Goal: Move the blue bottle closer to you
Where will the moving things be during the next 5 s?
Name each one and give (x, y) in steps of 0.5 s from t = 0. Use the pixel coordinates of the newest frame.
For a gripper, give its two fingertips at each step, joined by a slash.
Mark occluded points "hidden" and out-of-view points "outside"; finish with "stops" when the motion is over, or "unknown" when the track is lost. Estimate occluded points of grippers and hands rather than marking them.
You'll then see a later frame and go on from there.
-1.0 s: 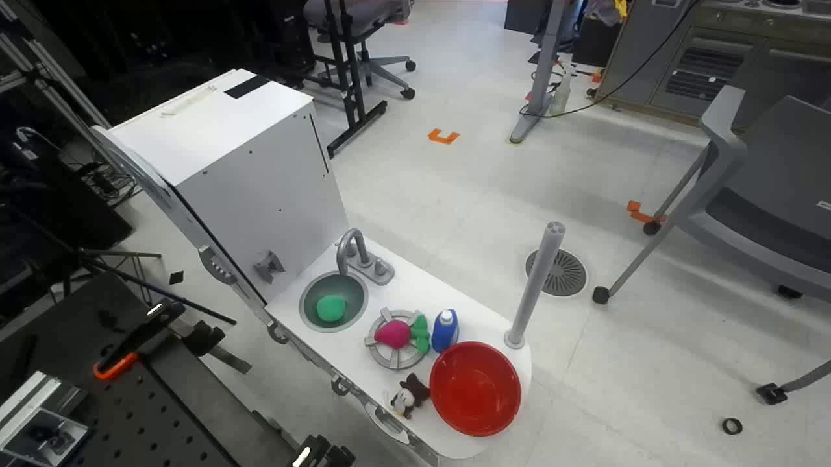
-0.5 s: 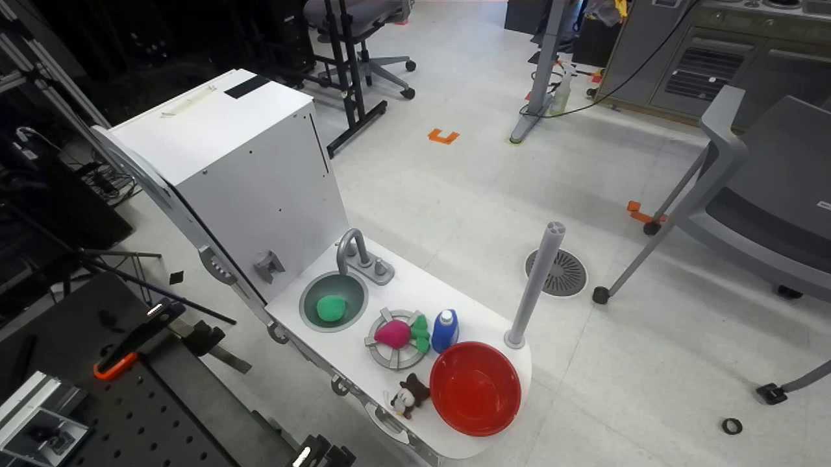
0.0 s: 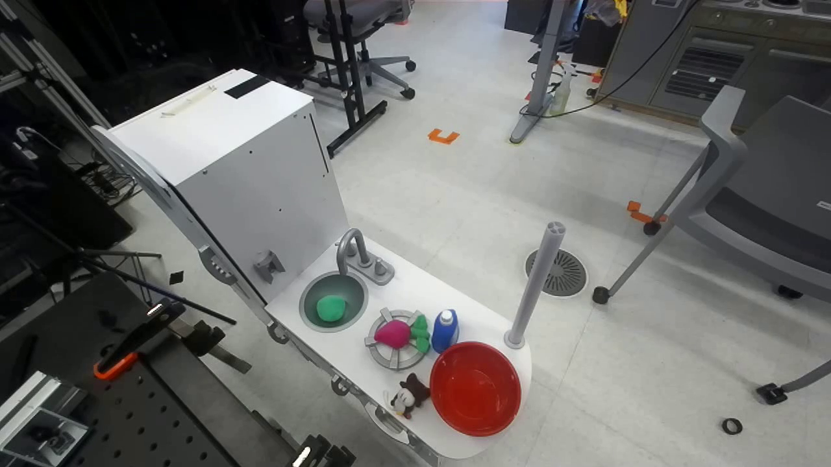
gripper: outside (11, 39)/outside (314, 213)/(269, 170) (383, 287)/(354, 243) (437, 323)/(412, 284) (451, 325)/(431, 290) (444, 330)/(427, 297) (447, 342)/(432, 309) (453, 337)/(437, 305) (455, 326)/(443, 302) (452, 317)/(448, 308)

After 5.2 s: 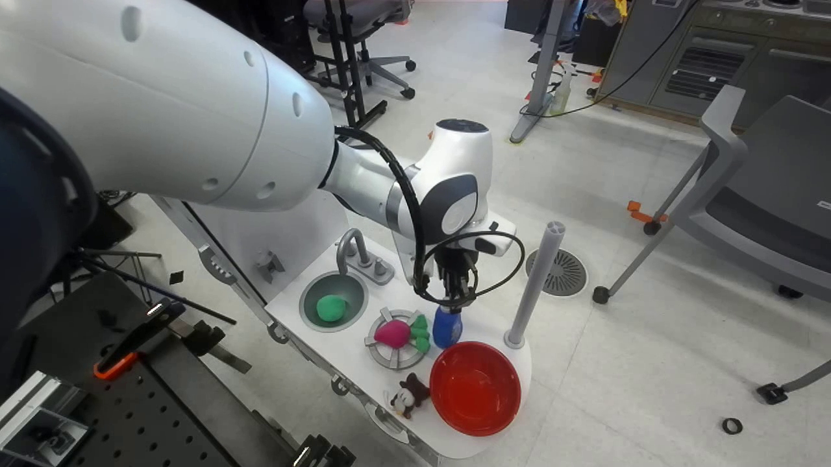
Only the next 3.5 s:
blue bottle with white cap: (448, 326) (413, 256) (351, 283) (332, 322) (327, 349) (340, 345) stops
gripper: (456, 312)/(452, 303) (428, 243)/(424, 234) (357, 266)/(353, 258) (327, 333)/(323, 323) (331, 333)/(326, 324) (344, 331)/(338, 322) (348, 336)/(332, 312) (301, 335)/(280, 301)

